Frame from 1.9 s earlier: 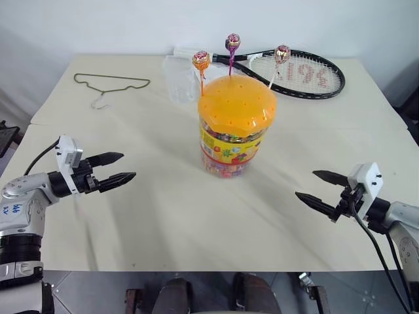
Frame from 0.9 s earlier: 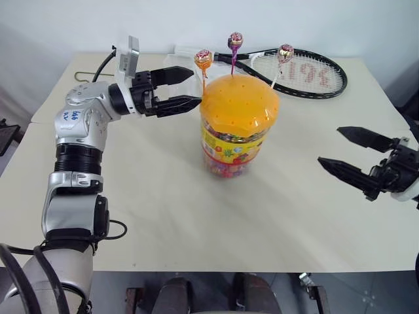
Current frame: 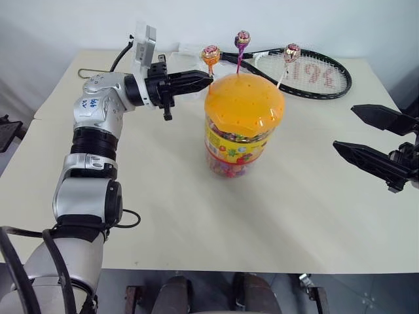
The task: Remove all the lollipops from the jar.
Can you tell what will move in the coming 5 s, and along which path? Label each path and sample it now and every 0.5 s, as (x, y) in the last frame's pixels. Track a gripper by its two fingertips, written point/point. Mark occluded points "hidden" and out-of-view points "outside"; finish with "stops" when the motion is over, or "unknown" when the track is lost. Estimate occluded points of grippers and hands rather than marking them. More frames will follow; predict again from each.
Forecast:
orange lollipop: (210, 65) (169, 48) (124, 137) (112, 163) (114, 160) (109, 162) (108, 161) hidden hidden hidden hidden
purple lollipop: (242, 49) (237, 49) (242, 49) (234, 51) (238, 48) (233, 47) (235, 47) (236, 47) (240, 45) (233, 46) (184, 98)
left gripper: (209, 75)/(213, 80) (170, 55)/(173, 59) (124, 139)/(127, 141) (112, 164)/(114, 167) (110, 151)/(115, 156) (151, 94)/(167, 112) (176, 64)/(187, 88) (217, 44)/(231, 66) (236, 40)/(251, 51) (238, 39)/(243, 44) (189, 92)/(193, 96)
right gripper: (350, 108)/(333, 143) (349, 108)/(333, 145) (344, 113)/(330, 148) (342, 115)/(328, 150) (343, 117)/(329, 150) (354, 99)/(335, 133) (355, 87)/(335, 123) (354, 89)/(332, 124) (362, 91)/(337, 126) (363, 95)/(338, 129) (343, 101)/(326, 136)

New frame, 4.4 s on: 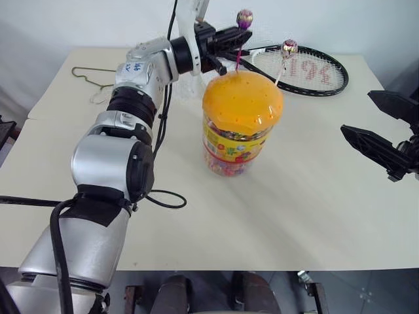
orange lollipop: hidden hidden (113, 162) (113, 161) (113, 161) (108, 162) (106, 164) (104, 165) stops
purple lollipop: (242, 36) (194, 88) (145, 140) (130, 179) (135, 182) (133, 183) (130, 185) (128, 186) (124, 187) stops
pink lollipop with white stick: (288, 60) (288, 60) (288, 60) (288, 60) (288, 60) (283, 60) (279, 59) (276, 58) (279, 26) (304, 67) (333, 127)
left gripper: (247, 29)/(253, 33) (198, 81)/(203, 85) (149, 134)/(153, 137) (134, 174)/(137, 178) (120, 167)/(133, 173) (128, 111)/(144, 128) (138, 102)/(144, 131) (140, 104)/(143, 139) (145, 102)/(146, 137) (146, 110)/(148, 142) (145, 121)/(149, 148)
right gripper: (367, 94)/(340, 128) (347, 100)/(329, 135) (327, 106)/(317, 142) (314, 106)/(308, 142) (315, 105)/(308, 141) (322, 86)/(308, 119) (282, 68)/(268, 91) (257, 59)/(249, 71) (261, 19)/(257, 25) (290, 60)/(286, 64) (323, 123)/(320, 126)

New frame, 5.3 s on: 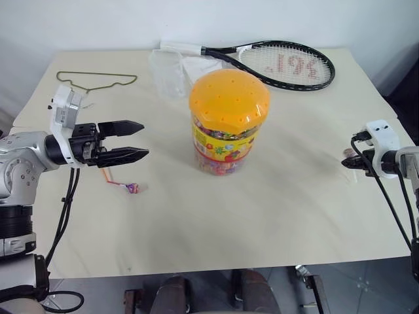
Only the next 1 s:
left gripper: (145, 127)/(149, 152) (140, 130)/(144, 156) (135, 130)/(141, 157)
right gripper: (344, 160)/(340, 163) (327, 159)/(319, 173) (310, 156)/(300, 183)

